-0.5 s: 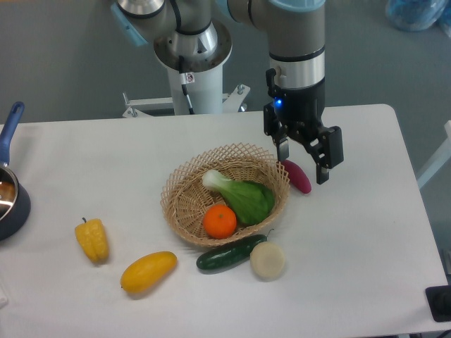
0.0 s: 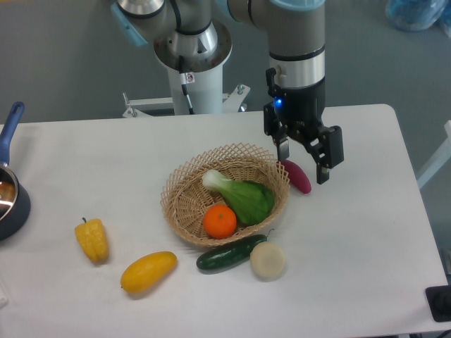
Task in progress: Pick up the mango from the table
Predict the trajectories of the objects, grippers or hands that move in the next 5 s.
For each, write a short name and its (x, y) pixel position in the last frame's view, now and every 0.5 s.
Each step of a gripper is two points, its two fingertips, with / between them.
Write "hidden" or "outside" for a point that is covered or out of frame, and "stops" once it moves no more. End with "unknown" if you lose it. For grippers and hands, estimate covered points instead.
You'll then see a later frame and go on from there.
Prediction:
gripper: (322, 182)/(286, 161) (319, 184)/(281, 164) (297, 199)/(255, 183) (268, 226)/(223, 216) (252, 266)/(202, 262) (251, 275)/(200, 273) (229, 276)/(184, 265) (203, 267)/(173, 242) (176, 272)/(149, 248) (169, 275)/(138, 254) (170, 282)/(141, 259)

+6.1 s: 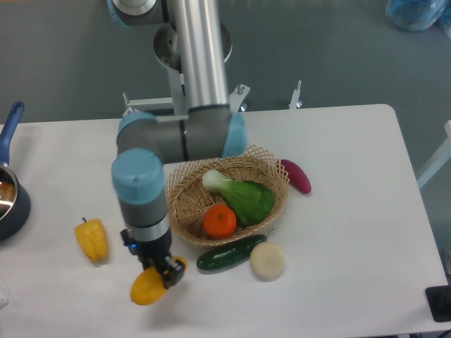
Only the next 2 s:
yellow mango: (156, 282) (232, 273) (286, 254) (301, 243) (300, 242)
gripper: (159, 281)/(155, 278) (234, 274)/(228, 271) (313, 248)/(306, 245) (314, 242)/(307, 239) (309, 238)/(303, 235)

